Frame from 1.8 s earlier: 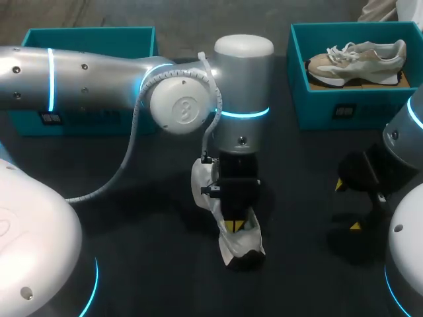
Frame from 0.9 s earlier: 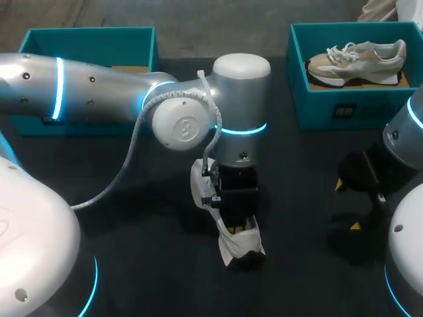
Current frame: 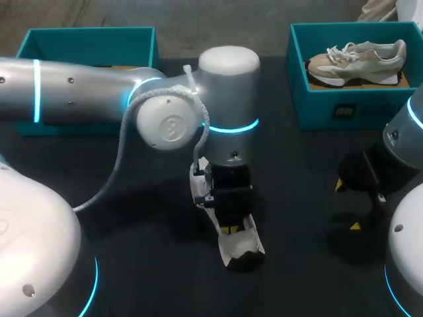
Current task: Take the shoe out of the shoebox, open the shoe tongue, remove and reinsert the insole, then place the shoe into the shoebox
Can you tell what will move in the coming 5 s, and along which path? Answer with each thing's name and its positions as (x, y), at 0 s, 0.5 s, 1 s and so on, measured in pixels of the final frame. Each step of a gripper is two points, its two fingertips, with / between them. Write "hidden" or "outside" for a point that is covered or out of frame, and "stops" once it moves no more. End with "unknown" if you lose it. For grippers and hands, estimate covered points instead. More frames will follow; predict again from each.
robot's left gripper: (229, 234)/(228, 234) (235, 238)/(235, 238) (233, 241)/(232, 241) (239, 243)/(238, 243) (238, 234)/(238, 234) (237, 224)/(236, 224) (237, 232)/(236, 232) (240, 232)/(240, 232) (243, 222)/(242, 222) (235, 211)/(234, 212) (236, 212)/(235, 213)

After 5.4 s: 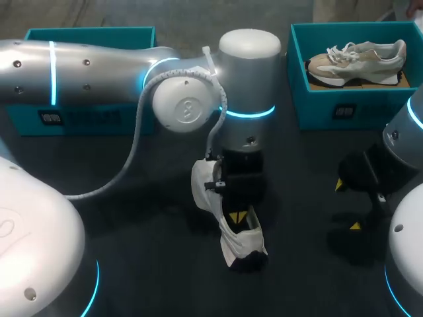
robot's left gripper: (236, 220)/(235, 220) (232, 232)/(231, 232) (234, 236)/(233, 236) (236, 228)/(235, 228) (246, 242)/(245, 242) (245, 249)/(244, 249) (243, 247)/(243, 247) (231, 243)/(230, 243) (228, 248)/(227, 248) (229, 235)/(228, 235) (224, 247)/(224, 247)

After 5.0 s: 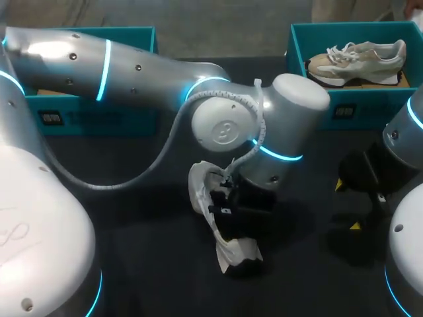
robot's left gripper: (224, 247)/(224, 247) (229, 247)/(228, 247) (233, 241)/(233, 241) (239, 233)/(238, 233) (237, 243)/(236, 243) (238, 230)/(237, 230) (230, 215)/(229, 215) (234, 217)/(233, 217) (240, 212)/(224, 215) (245, 207)/(214, 213) (242, 196)/(207, 204)

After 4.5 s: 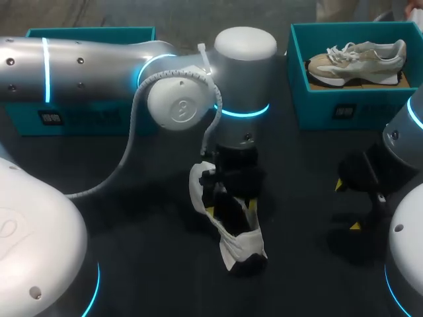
robot's left gripper: (245, 207)/(214, 213) (242, 196)/(207, 204) (237, 183)/(202, 192) (225, 165)/(201, 172) (229, 181)/(220, 184) (240, 192)/(231, 194) (234, 202)/(224, 204) (238, 191)/(218, 197) (246, 183)/(210, 200) (246, 187)/(212, 207) (241, 199)/(221, 230)

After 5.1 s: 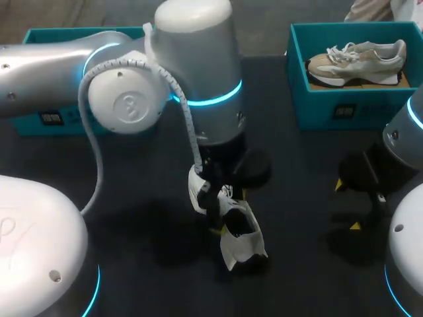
white sneaker with black heel: (227, 217) (227, 217) (227, 217) (227, 217) (227, 217) (227, 217) (227, 217) (223, 218) (223, 213) (218, 186) (202, 143)
robot's left gripper: (238, 201)/(222, 232) (236, 208)/(234, 242) (239, 230)/(255, 265) (243, 227)/(260, 260) (244, 231)/(262, 262) (243, 243)/(260, 272) (245, 248)/(259, 272) (247, 254)/(254, 265) (247, 254)/(251, 261) (236, 228)/(239, 235) (209, 182)/(210, 189)

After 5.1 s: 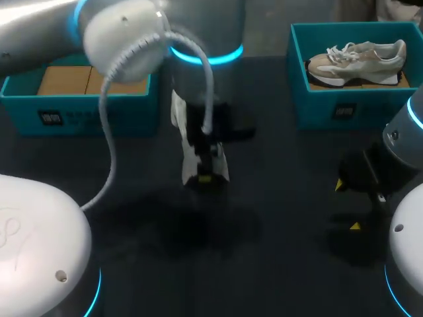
white sneaker with black heel: (198, 134) (169, 94) (171, 92) (143, 58) (123, 44) (103, 29) (83, 15) (62, 7) (54, 7) (49, 9) (50, 12)
robot's left gripper: (203, 172)/(204, 179) (172, 132)/(172, 139) (172, 130)/(173, 137) (143, 93)/(144, 99) (100, 64)/(99, 69) (74, 39)/(73, 43) (75, 36)/(73, 40) (54, 29)/(54, 33) (33, 21)/(32, 24) (27, 25)/(23, 28) (12, 28)/(6, 31)

